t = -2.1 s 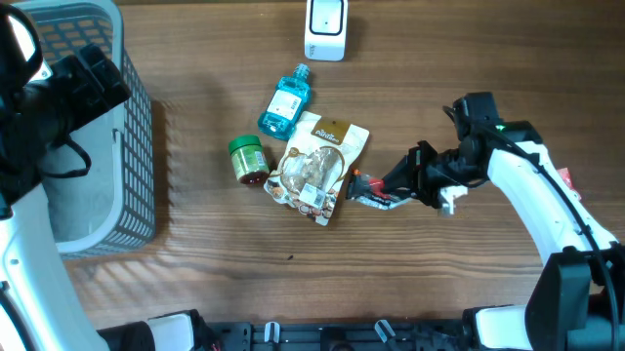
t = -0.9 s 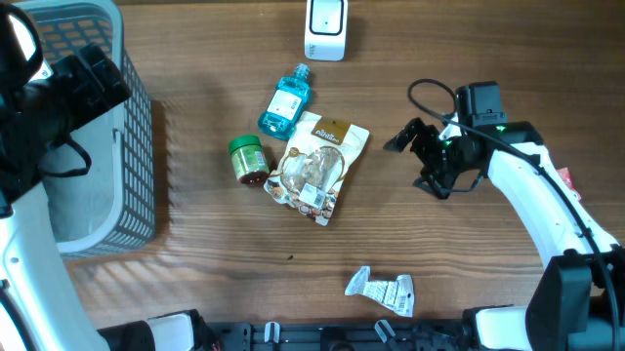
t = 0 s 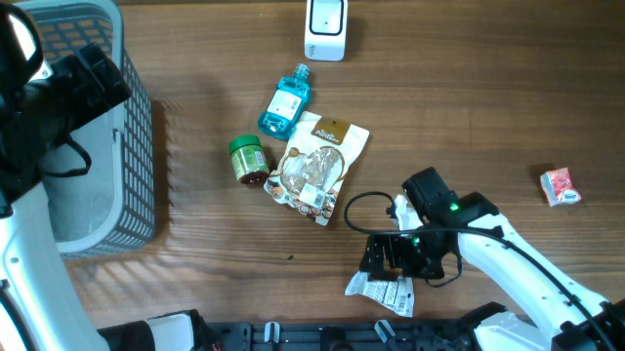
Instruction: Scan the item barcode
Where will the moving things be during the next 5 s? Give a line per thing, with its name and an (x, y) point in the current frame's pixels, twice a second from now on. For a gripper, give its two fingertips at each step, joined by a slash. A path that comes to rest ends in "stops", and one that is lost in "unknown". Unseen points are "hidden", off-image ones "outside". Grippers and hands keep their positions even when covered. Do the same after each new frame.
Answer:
black and red snack packet: (382, 292) (375, 299) (375, 299) (377, 280) (379, 262) (381, 243) (382, 244) (384, 246) (384, 247) (383, 249) (371, 246)
robot's right gripper: (362, 266)/(402, 271) (353, 264)/(399, 267) (364, 292)/(366, 292) (363, 320)/(367, 321) (350, 283)/(354, 284) (318, 235)/(361, 229) (352, 228)/(396, 209) (360, 229)/(396, 201) (352, 248)/(387, 219) (356, 253)/(379, 234) (359, 234)/(361, 233)

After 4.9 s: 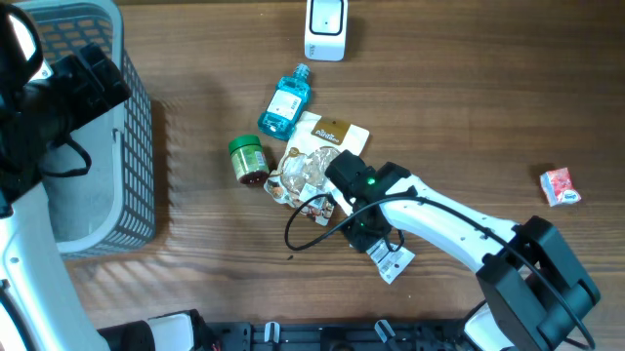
black and red snack packet: (381, 252) (333, 223) (298, 174) (322, 110) hidden hidden (332, 6) (311, 9) (433, 33) (562, 71) (577, 144)
small pink packet: (560, 186) (560, 186) (560, 186) (560, 186) (560, 186) (560, 186) (560, 186) (560, 186) (560, 186) (561, 190) (565, 208)
robot's right gripper: (362, 237)/(364, 236) (315, 206)/(317, 205) (298, 145)/(300, 147) (318, 99)/(320, 99) (331, 17)/(333, 16) outside (309, 7)/(310, 5) (287, 17)/(288, 16) outside (561, 86)/(562, 86) (586, 163)/(603, 184)

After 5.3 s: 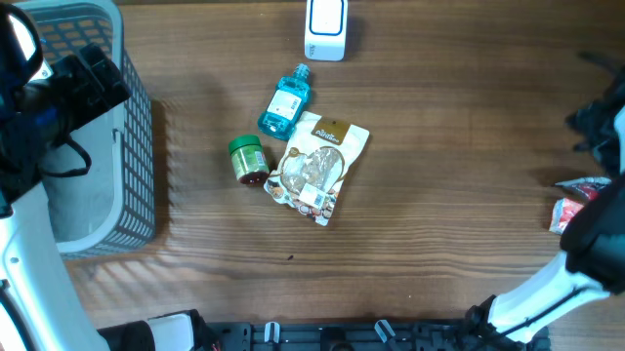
black and red snack packet: (586, 187) hidden (579, 154) stops
cream and brown food pouch: (317, 167) (317, 167) (317, 167) (313, 164) (310, 156) (324, 140) (350, 117) (358, 66) (347, 15) hidden (287, 18)
robot's right gripper: (589, 124)/(619, 163) (429, 62)/(464, 93) (335, 166)/(357, 195) (303, 156)/(316, 184) (313, 167)/(315, 170) (313, 153)/(314, 155) (349, 136)/(351, 137) (386, 134)/(388, 136) outside outside (309, 12)/(309, 9)

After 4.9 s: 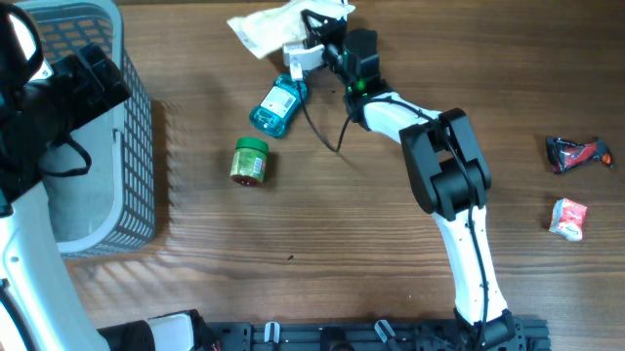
cream and brown food pouch: (291, 22) (275, 5) (272, 8) (282, 22) (379, 75) (482, 131) (585, 186) (604, 208) (609, 216) stops
robot's right gripper: (304, 17)/(304, 14) outside (294, 6)/(296, 3) (295, 20)/(296, 17) outside outside (602, 173)/(614, 183) outside (367, 62)/(413, 90) (246, 120)/(293, 126) (231, 141)/(275, 149)

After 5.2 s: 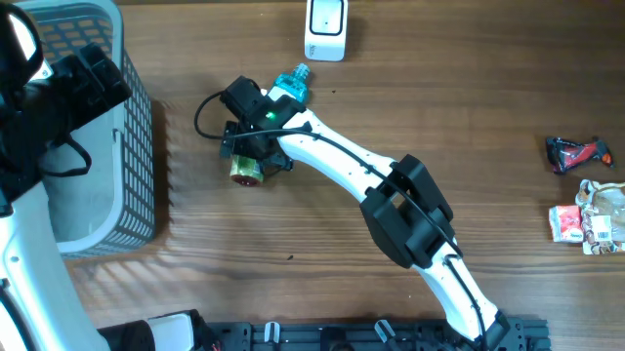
green-lidded jar: (249, 161) (249, 164) (251, 166) (294, 156) (355, 121) (376, 83) (376, 68) (369, 85) hidden (358, 97) (358, 97)
robot's right gripper: (230, 148)/(273, 159) (238, 140)/(274, 151) (237, 150)/(271, 157) (261, 151)/(289, 157) (351, 100)/(377, 110) (376, 68)/(401, 80) (376, 46)/(400, 62) (374, 70)/(399, 83) (333, 80)/(375, 87) (362, 66)/(406, 89) (344, 54)/(385, 79)

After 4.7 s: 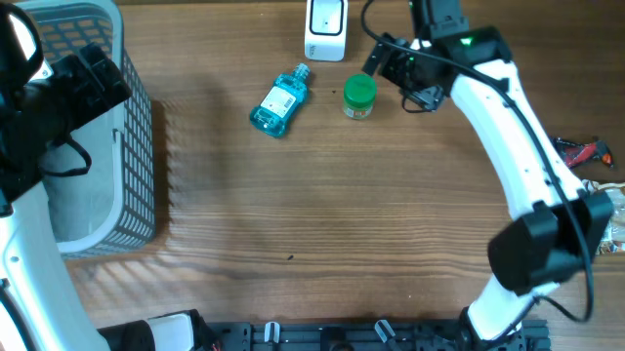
green-lidded jar: (358, 97) (358, 97) (358, 97) (359, 99) (364, 102) (368, 104) (373, 101) (377, 99) stops
robot's right gripper: (368, 66)/(409, 91) (346, 59)/(386, 84) (345, 81)/(380, 104) (341, 91)/(373, 113) (343, 101)/(380, 121) (353, 109)/(388, 125) (360, 107)/(392, 121) (361, 111)/(403, 111) (360, 95)/(406, 98) (372, 87)/(412, 66) (358, 108)/(392, 85)

